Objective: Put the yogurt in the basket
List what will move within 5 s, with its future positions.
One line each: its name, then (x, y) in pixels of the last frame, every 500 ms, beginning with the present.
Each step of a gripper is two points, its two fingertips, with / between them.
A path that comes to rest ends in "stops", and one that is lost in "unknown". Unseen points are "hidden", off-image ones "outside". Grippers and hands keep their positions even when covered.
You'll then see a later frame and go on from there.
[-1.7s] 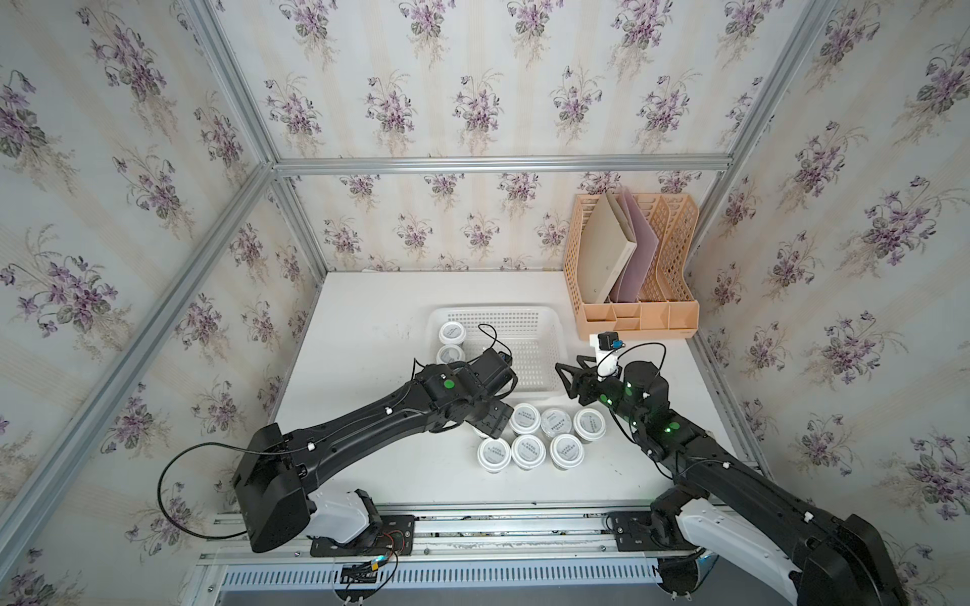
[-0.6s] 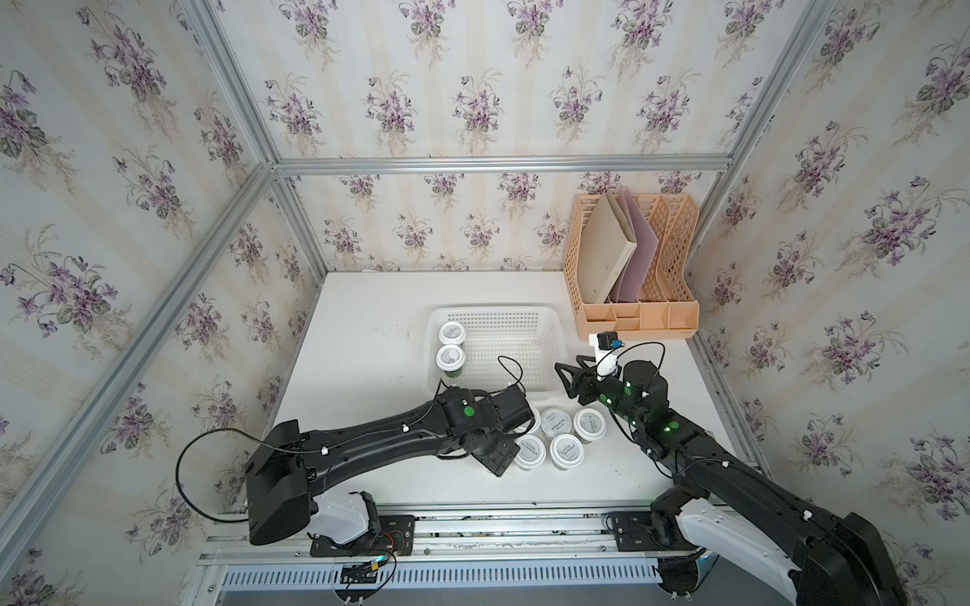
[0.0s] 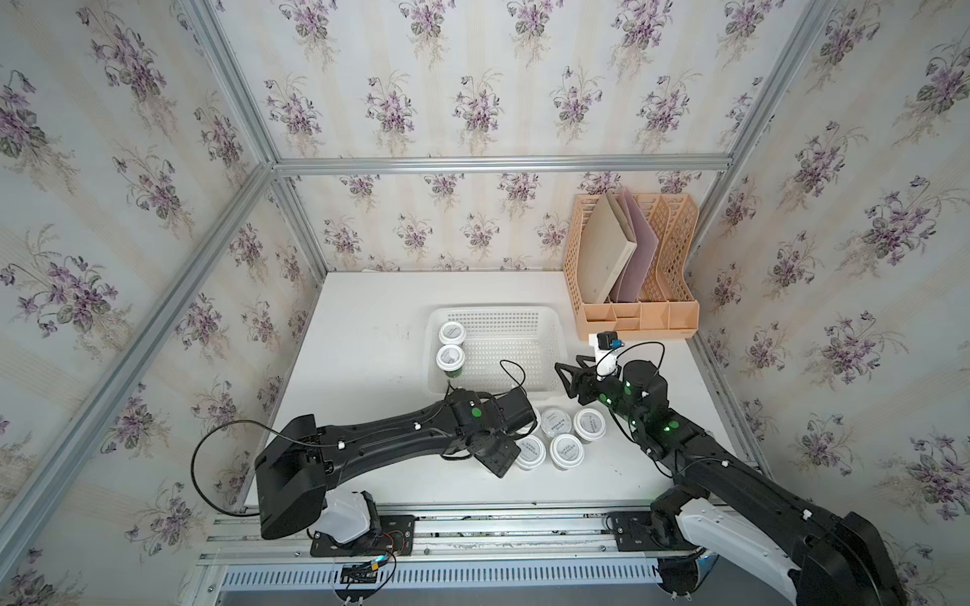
robot's left gripper: (479, 441)/(506, 462) (481, 443)/(506, 464) (479, 444)/(502, 463) (467, 439)/(491, 457) (447, 428)/(472, 444) (443, 384)/(469, 399) (439, 357)/(463, 370) (439, 361)/(462, 372) (440, 366)/(462, 377) stops

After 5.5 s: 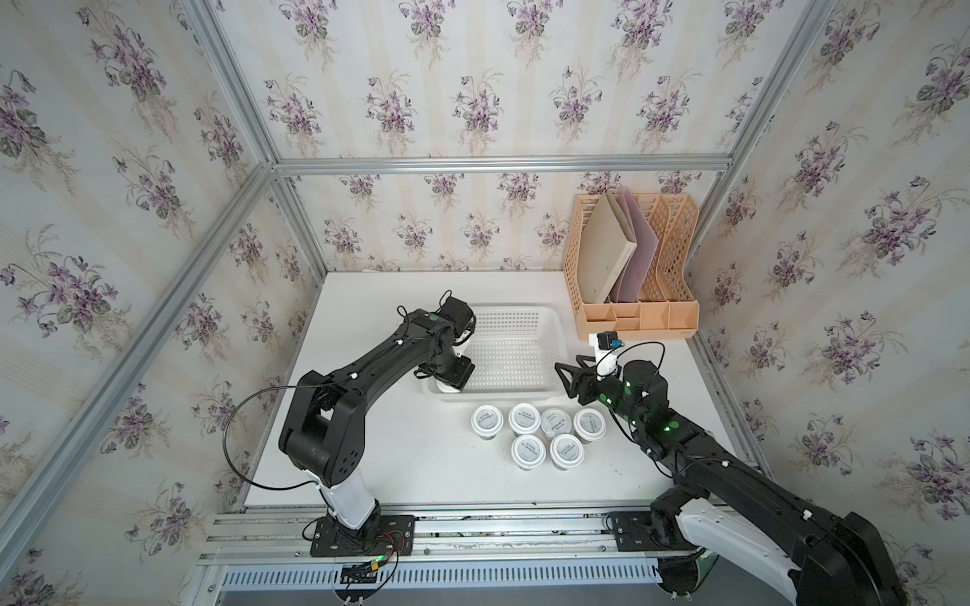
robot's left gripper: (440, 374)/(463, 384) (440, 362)/(465, 373) (434, 357)/(463, 369) (428, 353)/(459, 356) (399, 364)/(431, 364) (385, 367)/(418, 363) stops
robot's right gripper: (555, 366)/(576, 358) (555, 366)/(575, 359) (555, 364)/(575, 357) (543, 377)/(564, 367) (503, 395)/(526, 381) (476, 414)/(502, 396) (470, 423)/(496, 404) (470, 426)/(498, 406) (475, 428)/(499, 411) stops

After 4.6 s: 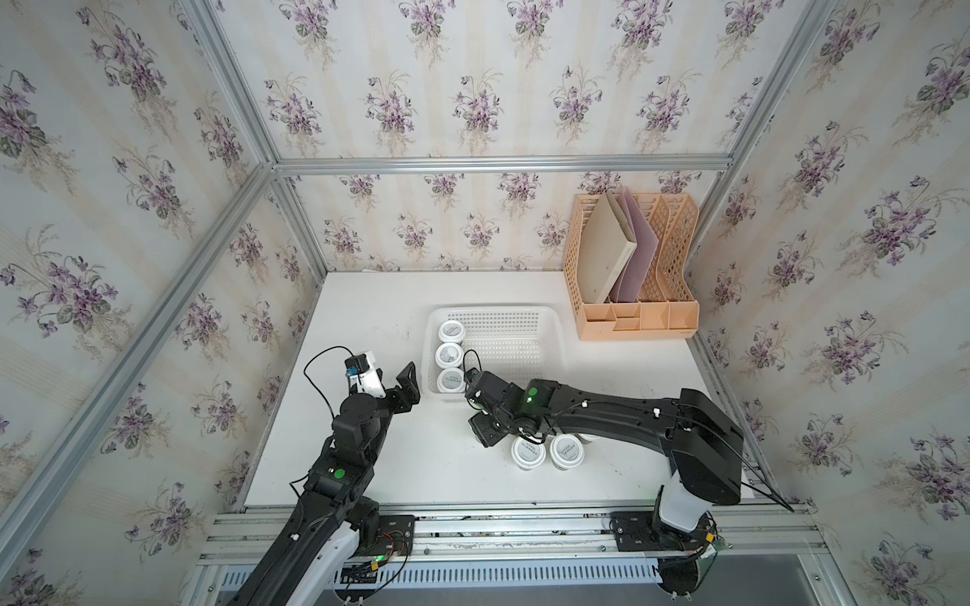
robot's left gripper: (382, 371)/(413, 365) (382, 371)/(413, 365) (384, 371)/(415, 366) (390, 367)/(420, 362) (403, 361)/(432, 360) (451, 418)/(474, 430) (456, 417)/(476, 426) stops
robot's right gripper: (476, 429)/(495, 414) (473, 434)/(498, 415) (474, 432)/(500, 413) (482, 419)/(498, 408) (496, 427)/(500, 423) (503, 424)/(509, 420) (499, 425)/(501, 423) stops

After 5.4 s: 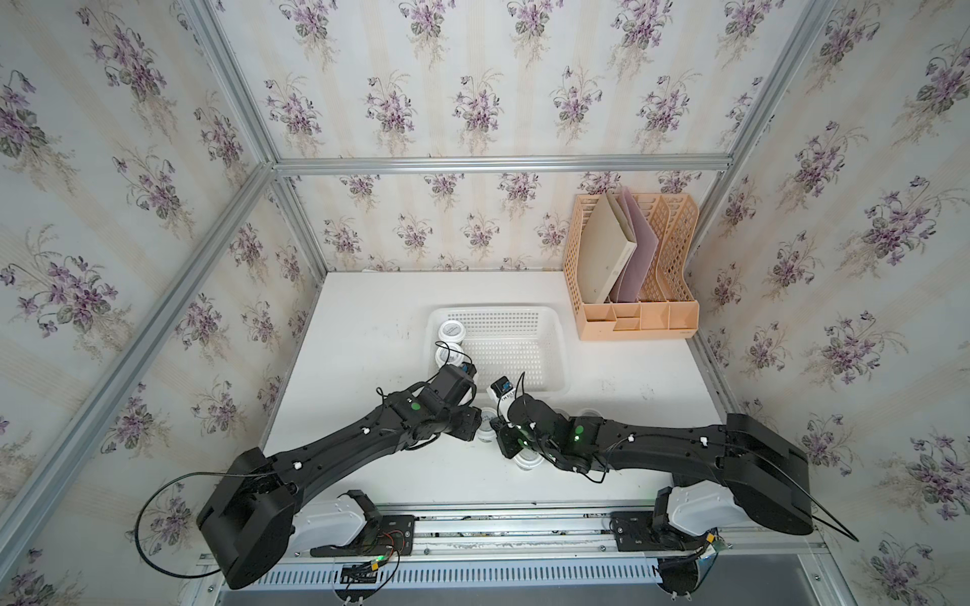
robot's left gripper: (460, 415)/(480, 423) (459, 414)/(479, 422) (460, 413)/(480, 420) (461, 412)/(481, 420) (461, 413)/(481, 420) (461, 413)/(482, 420) (462, 413)/(482, 420) (461, 412)/(483, 420) (457, 396)/(492, 413) (473, 408)/(507, 428) (473, 414)/(506, 434)
robot's right gripper: (491, 424)/(493, 423) (492, 424)/(494, 422) (498, 426)/(501, 423) (484, 431)/(488, 429) (484, 430)/(487, 428) (484, 430)/(487, 428) (482, 428)/(484, 427) (486, 429)/(490, 426) (518, 414)/(523, 410) (561, 410)/(568, 406) (569, 414)/(576, 411)

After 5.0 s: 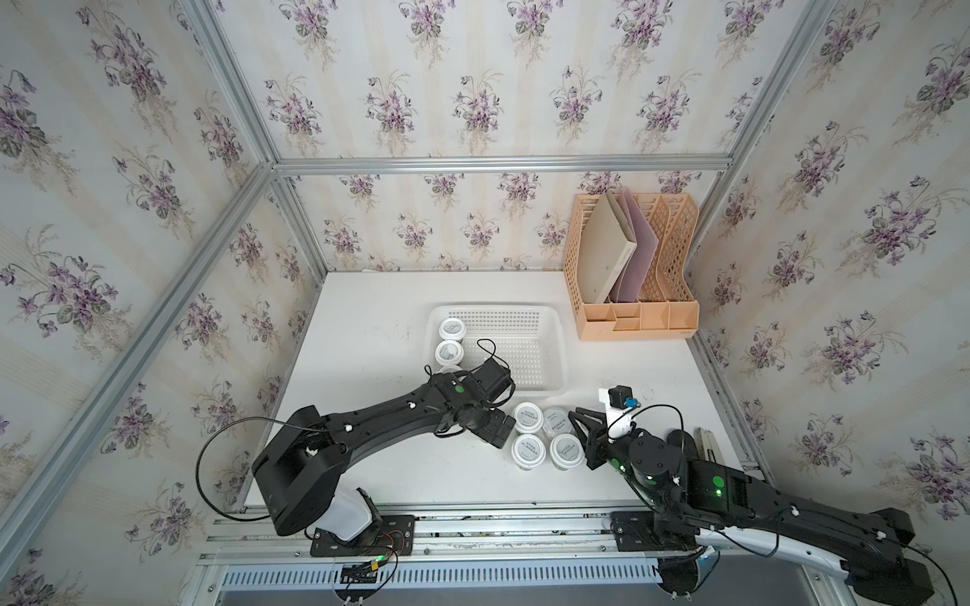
robot's left gripper: (473, 414)/(506, 434) (472, 420)/(503, 437) (476, 421)/(501, 435) (474, 420)/(504, 437) (470, 412)/(503, 432) (470, 415)/(493, 428) (472, 417)/(486, 425) (465, 420)/(470, 423) (474, 421)/(481, 424) stops
robot's right gripper: (569, 414)/(576, 411) (569, 415)/(576, 411) (569, 415)/(576, 412) (569, 415)/(576, 412) (569, 415)/(576, 412) (567, 416)/(575, 413) (532, 416)/(539, 412) (498, 418)/(501, 416) stops

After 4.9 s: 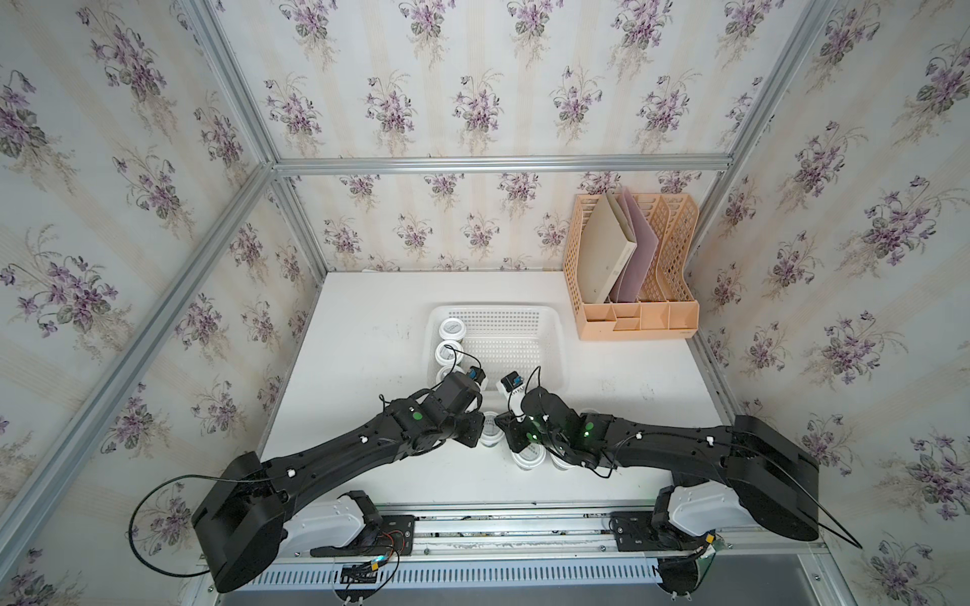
robot's left gripper: (475, 421)/(482, 424) (469, 419)/(482, 425) (455, 415)/(482, 429) stops

